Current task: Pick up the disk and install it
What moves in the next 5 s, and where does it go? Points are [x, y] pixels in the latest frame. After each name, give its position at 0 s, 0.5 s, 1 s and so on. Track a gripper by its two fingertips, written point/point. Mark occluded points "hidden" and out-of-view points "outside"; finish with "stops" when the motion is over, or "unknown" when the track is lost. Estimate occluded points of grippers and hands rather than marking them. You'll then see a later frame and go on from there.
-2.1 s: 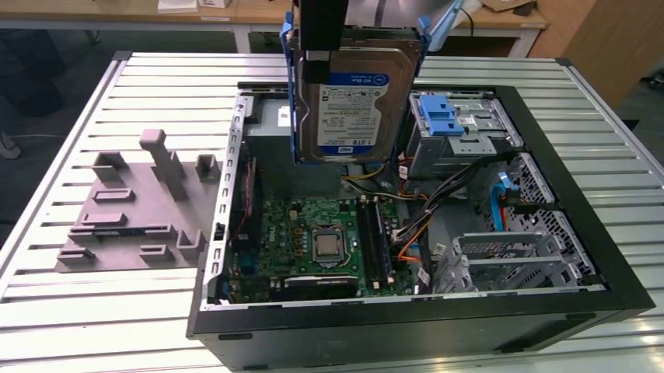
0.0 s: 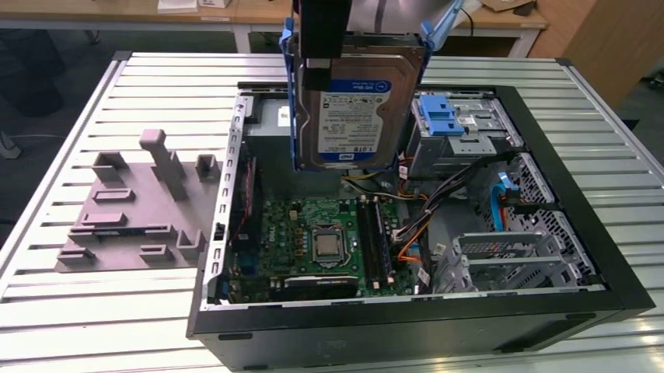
hard disk in blue caddy: [354, 102] [356, 108] [357, 114] [359, 120] [373, 122] [386, 123] [396, 126] [400, 132] [406, 139] [413, 145] [420, 152]
black two-finger gripper: [316, 87]/[316, 70] [318, 94]/[318, 77] [319, 102]/[319, 84] [320, 109]/[320, 91] [334, 110]/[334, 93] [348, 112]/[346, 94] [358, 114]/[356, 97] [360, 122]/[358, 104] [366, 130]/[363, 111] [374, 137]/[371, 118] [382, 144]/[378, 124]

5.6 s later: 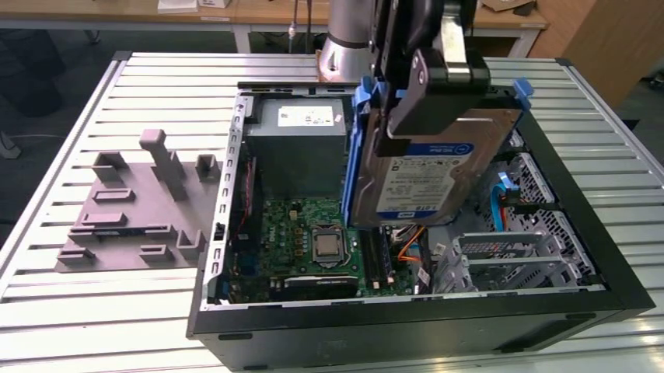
hard disk in blue caddy: [428, 160] [444, 164] [461, 168] [479, 171] [482, 173] [485, 175] [489, 177] [492, 179] [506, 183] [527, 188] [538, 192]
black two-finger gripper: [391, 152]/[387, 133] [408, 158]/[403, 139] [428, 163]/[422, 143] [449, 167]/[443, 147] [453, 169]/[446, 149] [456, 172]/[450, 152] [460, 175]/[453, 154] [463, 177]/[456, 157] [479, 181]/[471, 160] [504, 185]/[494, 165] [521, 188]/[511, 169]

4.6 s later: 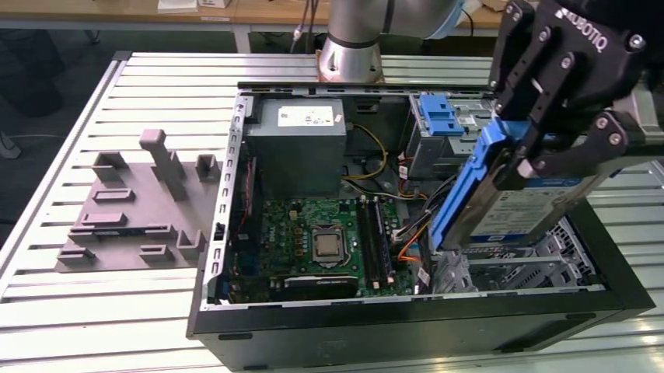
hard disk in blue caddy: [531, 189] [540, 192] [548, 196] [550, 199] [552, 201] [554, 200] [553, 201] [551, 202] stops
black two-finger gripper: [508, 185]/[499, 166] [524, 189]/[514, 170] [540, 193]/[529, 174] [543, 196]/[533, 177] [543, 197]/[534, 179] [545, 196]/[536, 177] [544, 197]/[535, 179] [542, 199]/[532, 180] [540, 201]/[530, 182] stops

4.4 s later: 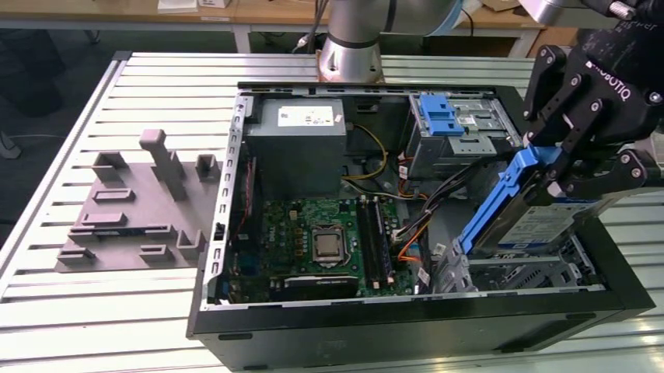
hard disk in blue caddy: [547, 204] [547, 204] [547, 204] [524, 232] [496, 261] stops
black two-finger gripper: [537, 202]/[528, 183] [537, 202]/[528, 183] [537, 202]/[528, 183] [539, 206]/[518, 170] [526, 212]/[514, 173] [522, 213]/[511, 182] [516, 210]/[509, 196] [513, 207]/[509, 199] [511, 209]/[508, 203] [509, 213]/[506, 207] [506, 217]/[503, 211]

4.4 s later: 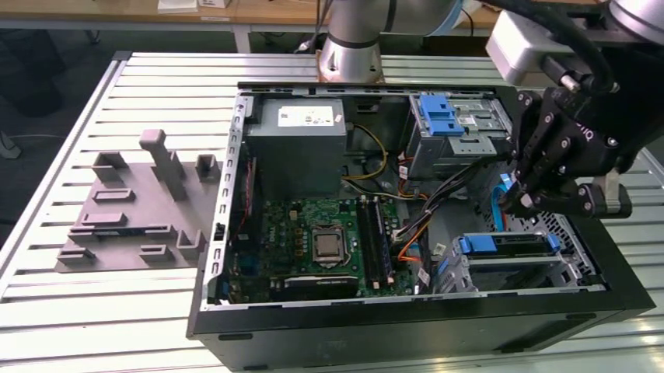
black two-finger gripper: [509, 212]/[506, 206] [507, 216]/[504, 210] [504, 220]/[501, 213] [502, 223]/[499, 217] [499, 227]/[496, 221] [500, 227]/[496, 221] [500, 227]/[497, 221] [510, 226]/[506, 218] [523, 224]/[516, 214] [536, 222]/[527, 211] [541, 222]/[530, 204]

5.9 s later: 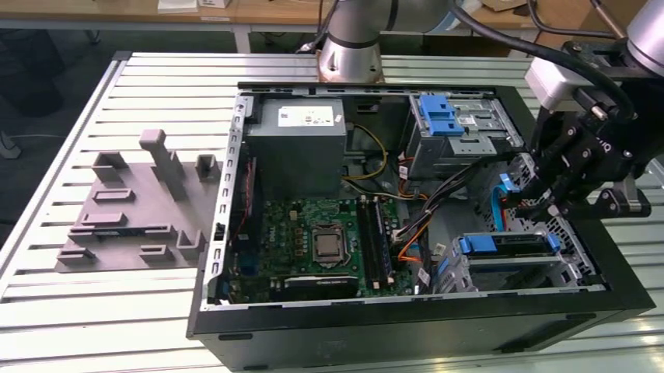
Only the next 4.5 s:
black two-finger gripper: [537, 219]/[525, 196] [537, 219]/[525, 196] [536, 219]/[524, 196] [534, 219]/[522, 196] [531, 220]/[520, 197] [529, 220]/[518, 198] [526, 218]/[518, 200] stops

